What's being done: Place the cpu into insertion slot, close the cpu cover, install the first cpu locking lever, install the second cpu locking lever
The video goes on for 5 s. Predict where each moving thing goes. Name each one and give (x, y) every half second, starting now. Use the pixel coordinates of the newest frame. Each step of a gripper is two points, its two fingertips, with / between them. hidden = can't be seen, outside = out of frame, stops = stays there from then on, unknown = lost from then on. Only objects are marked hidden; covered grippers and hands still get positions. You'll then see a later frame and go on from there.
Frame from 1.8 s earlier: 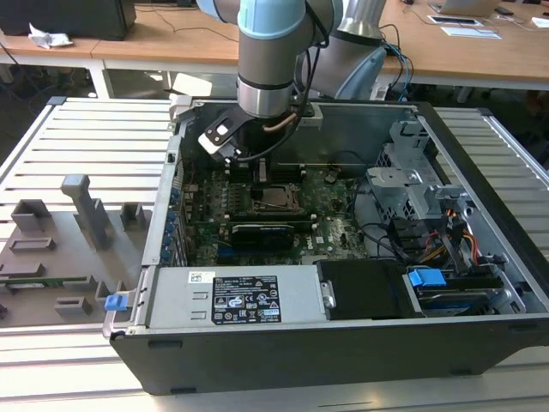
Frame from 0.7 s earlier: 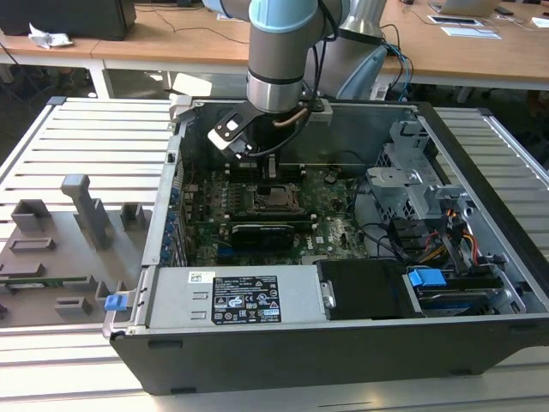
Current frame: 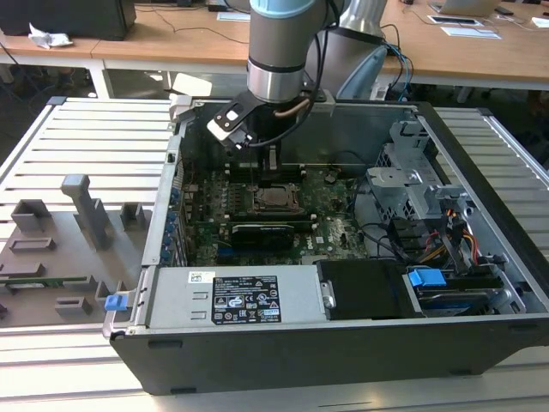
gripper: (265, 187)/(265, 186) (265, 186)/(265, 186) (274, 186)/(274, 186) (277, 191)/(277, 191) (283, 193)/(283, 192) (283, 192)/(283, 191) (285, 179)/(285, 179) (286, 173)/(286, 173) stops

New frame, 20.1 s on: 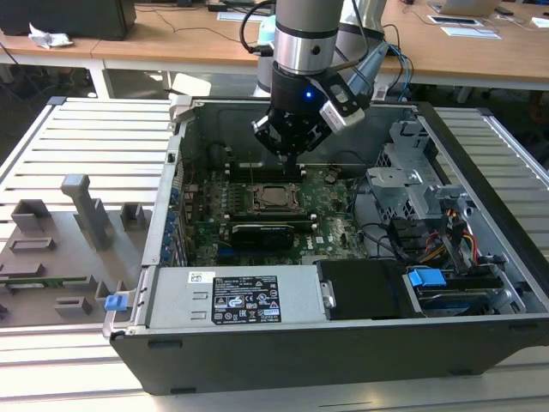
gripper: (289, 171)/(289, 171) (289, 172)/(289, 172) (289, 174)/(289, 173) (289, 174)/(289, 174) (289, 174)/(289, 174) (283, 174)/(283, 174) (276, 174)/(275, 174) (265, 174)/(265, 174) (262, 174)/(261, 174) stops

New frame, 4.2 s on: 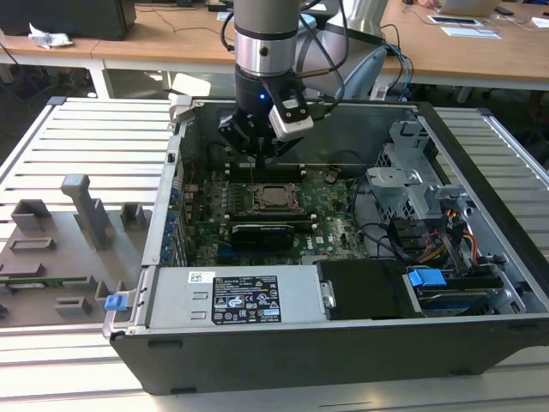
thin metal cpu locking lever: (251, 169) (251, 169) (251, 169) (251, 169) (251, 169) (251, 169) (251, 169) (251, 169) (251, 169) (254, 169) (264, 174)
gripper: (261, 174)/(260, 174) (259, 173)/(259, 173) (259, 169)/(258, 169) (258, 165)/(258, 165) (256, 163)/(256, 163) (245, 163)/(244, 163) (241, 161)/(241, 161) (241, 160)/(240, 160) (244, 159)/(244, 159) (250, 159)/(250, 159) (258, 159)/(258, 159)

